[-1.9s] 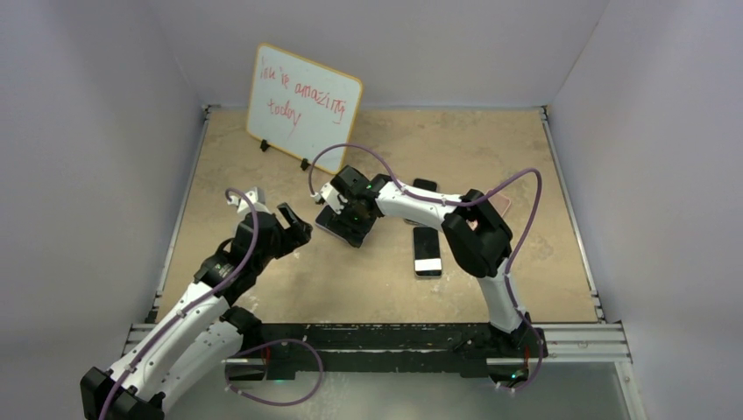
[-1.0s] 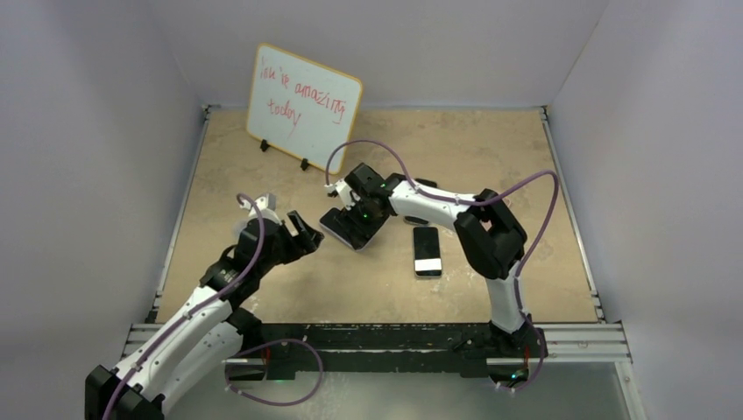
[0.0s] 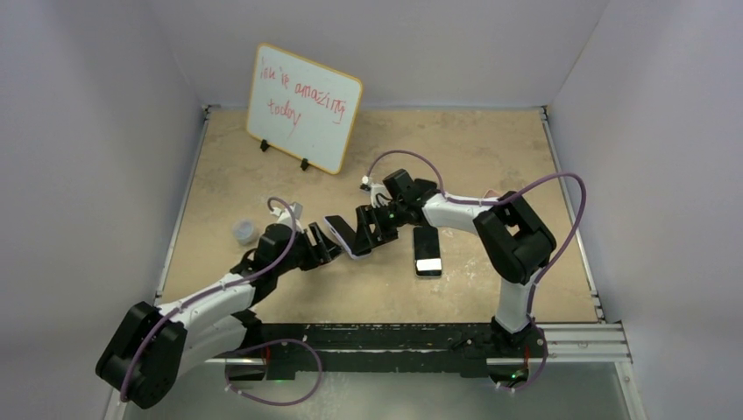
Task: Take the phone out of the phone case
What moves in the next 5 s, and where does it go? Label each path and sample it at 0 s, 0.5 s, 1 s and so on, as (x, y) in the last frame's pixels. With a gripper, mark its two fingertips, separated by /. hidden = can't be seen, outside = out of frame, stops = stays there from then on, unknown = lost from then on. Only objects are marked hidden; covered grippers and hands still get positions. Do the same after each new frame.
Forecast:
robot's left gripper: (328, 254)/(343, 249) (336, 252)/(344, 248) (340, 252)/(348, 247) (342, 251)/(349, 246) (344, 250)/(349, 246) (346, 250)/(350, 248) (350, 247)/(352, 246) (336, 259)/(338, 258) (325, 261)/(336, 258) (311, 262)/(332, 254) (295, 268)/(319, 258)
robot's right gripper: (353, 251)/(367, 247) (353, 250)/(367, 247) (354, 250)/(367, 247) (354, 250)/(367, 247) (354, 250)/(367, 247) (356, 248)/(369, 245) (361, 245)/(372, 244) (373, 240)/(375, 241) (374, 236)/(385, 233) (356, 249)/(379, 234) (352, 262)/(374, 245)

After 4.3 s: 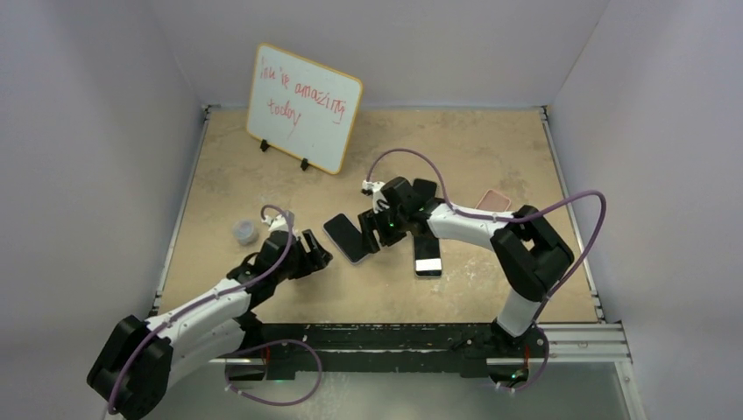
robot's left gripper: (311, 263)/(330, 256) (303, 265)/(326, 256) (291, 269)/(316, 258) (291, 269)/(316, 258) (292, 269)/(316, 259) (292, 269)/(317, 259) (294, 268)/(318, 259) (304, 265)/(327, 256) (321, 263)/(340, 253) (329, 258)/(344, 248) (336, 254)/(344, 248)
robot's right gripper: (363, 249)/(380, 240) (352, 255)/(375, 239) (350, 260)/(372, 243) (353, 262)/(374, 245) (353, 262)/(374, 245) (351, 260)/(373, 243) (352, 261)/(372, 245) (350, 257)/(370, 246) (348, 257)/(366, 250) stops

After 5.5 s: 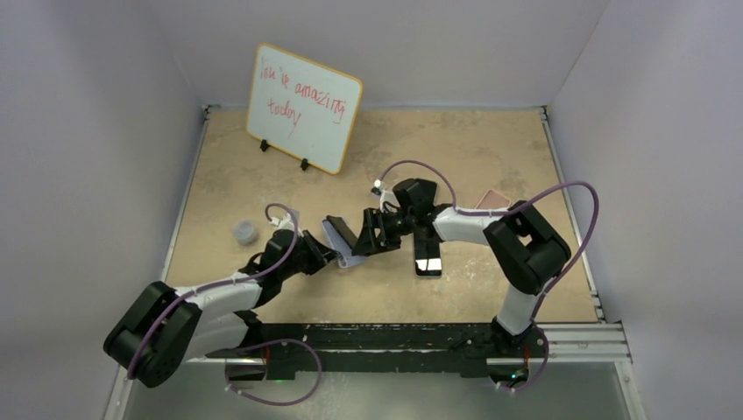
black smartphone: (345, 234) (345, 241) (352, 244) (357, 248) (358, 248) (358, 249) (358, 249) (374, 253) (388, 255) (394, 257) (395, 258)
lavender phone case: (341, 242) (340, 246) (333, 248) (323, 247) (323, 247) (323, 247) (323, 247) (324, 246) (330, 247) stops
robot's left gripper: (337, 254)/(338, 254) (328, 259)/(329, 258) (315, 256)/(316, 256) (308, 258)/(309, 258) (307, 258)/(309, 258) (308, 258)/(310, 257) (309, 258)/(310, 257) (310, 258)/(311, 258) (317, 259)/(318, 258) (310, 258)/(324, 253) (280, 229)/(303, 222)
robot's right gripper: (354, 252)/(368, 252) (362, 251)/(377, 247) (371, 249)/(386, 240) (390, 237)/(391, 237) (365, 264)/(377, 236) (349, 256)/(352, 225) (350, 261)/(352, 236) (364, 259)/(378, 240) (380, 253)/(411, 243) (348, 244)/(376, 234) (338, 244)/(349, 240)

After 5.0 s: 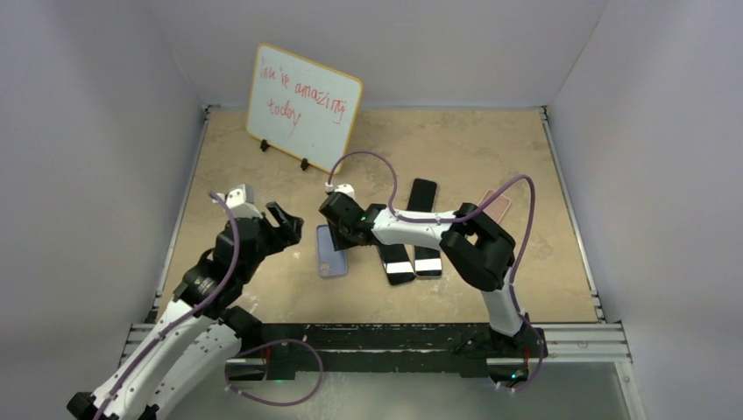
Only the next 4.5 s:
lavender phone case: (332, 251) (336, 252) (411, 228) (506, 219) (512, 224) (517, 220) (514, 225) stops
robot's left gripper: (277, 227)/(301, 220) (219, 214)/(248, 204) (204, 220)/(238, 208) (200, 222)/(235, 209) (196, 223)/(230, 210) (196, 224)/(230, 211) (194, 225)/(229, 211) (191, 227)/(226, 213) (163, 224)/(203, 208) (173, 222)/(214, 208)
robot's right gripper: (337, 243)/(348, 239) (346, 235)/(347, 235) (462, 190)/(463, 190) (535, 218)/(535, 218) (527, 228)/(528, 228) (536, 217)/(536, 217) (533, 225)/(535, 225) (515, 207)/(538, 220) (524, 170)/(555, 187) (520, 180)/(558, 192)

